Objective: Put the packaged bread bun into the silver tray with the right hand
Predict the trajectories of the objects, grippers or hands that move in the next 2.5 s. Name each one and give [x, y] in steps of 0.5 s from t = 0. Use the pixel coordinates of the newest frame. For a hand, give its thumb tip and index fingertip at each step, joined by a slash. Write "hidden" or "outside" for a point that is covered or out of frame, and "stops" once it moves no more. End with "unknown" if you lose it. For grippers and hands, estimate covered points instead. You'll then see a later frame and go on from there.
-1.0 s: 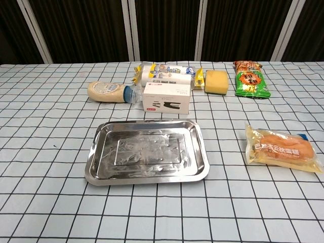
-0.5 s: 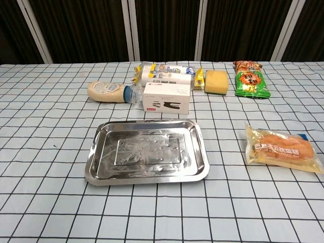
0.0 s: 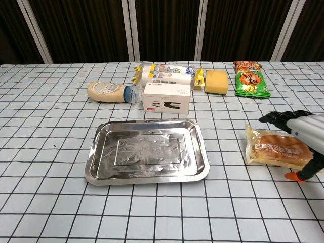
packaged bread bun: [282, 149] [286, 157] [266, 150] [196, 154] [158, 156] [155, 151]
right robot hand: [286, 176]/[259, 120] [271, 165]/[261, 138] [252, 156]/[241, 131] [184, 160]/[171, 135] [151, 160]/[130, 126] [154, 152]/[119, 101]

